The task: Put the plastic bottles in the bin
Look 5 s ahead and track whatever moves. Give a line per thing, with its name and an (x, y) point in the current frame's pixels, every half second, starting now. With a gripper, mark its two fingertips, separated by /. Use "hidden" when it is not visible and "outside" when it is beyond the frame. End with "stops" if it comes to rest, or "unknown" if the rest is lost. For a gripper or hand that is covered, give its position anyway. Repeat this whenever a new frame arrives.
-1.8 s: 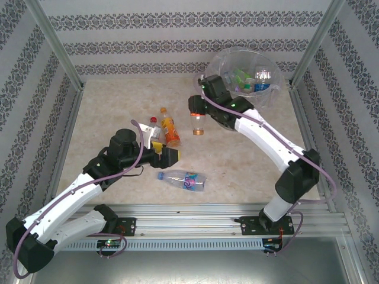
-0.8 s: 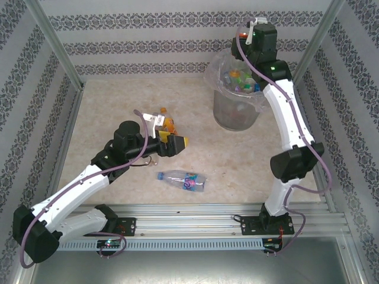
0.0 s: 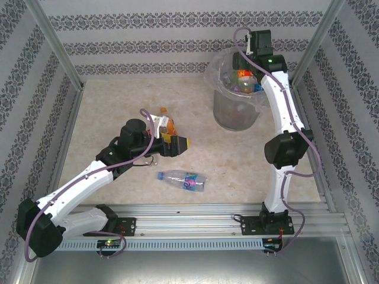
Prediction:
clear bottle with orange label: (245, 72) (245, 79) stops
water bottle with blue cap: (183, 180) (183, 180) (183, 180) (183, 181) (184, 182) (184, 183) (188, 181) (204, 164) (210, 160) (219, 147) (245, 99)
robot's left gripper: (176, 138)/(189, 141) (170, 138)/(185, 145) (167, 143)/(182, 156) (176, 159)/(186, 178) (183, 171)/(188, 193) (185, 173)/(189, 192) (187, 173)/(193, 185) (204, 156)/(212, 162) (212, 154)/(219, 159) (210, 147)/(222, 154) (193, 133)/(208, 140)
robot's right gripper: (239, 60)/(256, 60) (240, 58)/(259, 58) (235, 92)/(254, 95) (228, 137)/(243, 142) (228, 143)/(242, 148) (229, 145)/(244, 150) (229, 146)/(242, 153) (219, 149)/(230, 153) (208, 144)/(220, 148) (215, 133)/(223, 136) (244, 79)/(257, 82)

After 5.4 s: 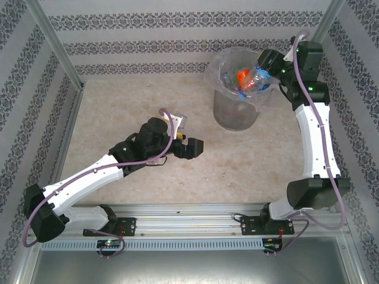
water bottle with blue cap: (261, 75) (264, 72) (265, 78) stops
orange juice bottle: (169, 128) (169, 128) (169, 128) (169, 128) (169, 128) (171, 128) (172, 128) (174, 128) (183, 134) (197, 147) (194, 152)
robot's left gripper: (186, 137)/(203, 143) (185, 138)/(203, 144) (179, 139)/(197, 145) (164, 140)/(184, 143) (159, 137)/(179, 135) (162, 135)/(180, 132) (163, 139)/(179, 136) (168, 139)/(179, 138) (172, 141)/(183, 141) (179, 142)/(187, 143) (174, 152)/(182, 152)
robot's right gripper: (264, 56)/(275, 62) (270, 53)/(280, 61) (265, 59)/(280, 71) (270, 73)/(289, 85) (227, 133)/(246, 134) (226, 143)/(244, 144) (226, 145)/(245, 147) (226, 145)/(245, 148) (214, 135)/(229, 142) (197, 132)/(211, 141) (206, 149)/(220, 161)

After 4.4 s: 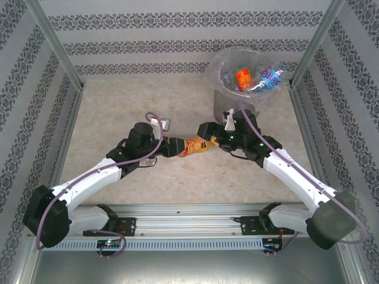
orange juice bottle: (197, 146) (195, 151) (192, 156) (191, 159) (190, 159) (192, 150) (204, 109) (220, 76) (231, 56) (236, 53) (239, 56)
robot's left gripper: (179, 142)/(186, 143) (174, 153)/(182, 152) (177, 160)/(187, 159) (173, 160)/(186, 160) (159, 156)/(177, 162) (157, 155)/(176, 161) (158, 155)/(176, 160) (160, 156)/(178, 161) (161, 157)/(178, 161) stops
robot's right gripper: (198, 132)/(211, 140) (205, 146)/(220, 158) (198, 150)/(212, 162) (189, 153)/(202, 162) (186, 155)/(197, 162) (188, 150)/(195, 154) (201, 106)/(208, 110) (219, 71)/(225, 78) (230, 50)/(235, 58) (239, 44)/(243, 54) (240, 50)/(245, 60)

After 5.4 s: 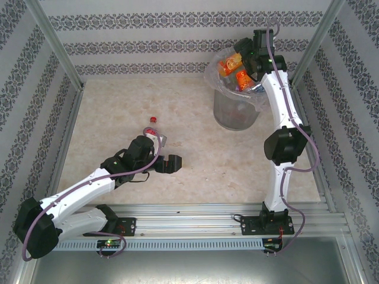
cola bottle with red cap: (151, 142) (151, 142) (151, 142) (151, 142) (151, 142) (157, 139) (171, 132) (186, 133) (195, 127) (218, 99) (244, 62)
robot's left gripper: (163, 158)/(181, 161) (155, 152)/(174, 154) (140, 148)/(160, 146) (140, 152)/(159, 149) (143, 156)/(157, 155) (146, 156)/(156, 155) (165, 151)/(173, 150) (181, 152)/(188, 153) (183, 151)/(195, 153) (181, 137)/(194, 143) (179, 139)/(193, 145)
robot's right gripper: (241, 47)/(249, 62) (241, 43)/(250, 57) (224, 58)/(240, 67) (215, 119)/(232, 122) (219, 143)/(234, 146) (217, 142)/(232, 146) (194, 139)/(208, 144) (182, 132)/(195, 136) (187, 132)/(195, 134) (218, 98)/(227, 100) (237, 63)/(249, 63)

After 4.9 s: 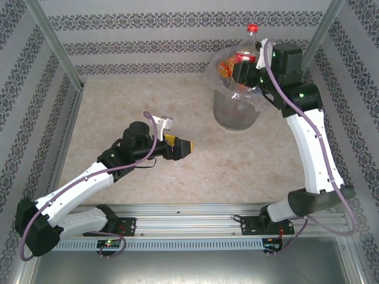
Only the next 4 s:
cola bottle with red cap: (244, 64) (246, 53) (248, 61) (250, 68) (248, 71) stops
robot's left gripper: (179, 139)/(193, 145) (180, 140)/(195, 145) (180, 141)/(195, 146) (178, 142)/(193, 146) (170, 139)/(187, 144) (162, 130)/(181, 137) (138, 135)/(161, 141) (111, 134)/(135, 134) (106, 138)/(128, 137)
robot's right gripper: (236, 68)/(248, 69) (240, 53)/(252, 54) (241, 61)/(251, 67) (244, 56)/(258, 67) (243, 53)/(263, 61) (233, 86)/(257, 83) (243, 130)/(266, 128) (254, 138)/(274, 141) (245, 129)/(265, 130)

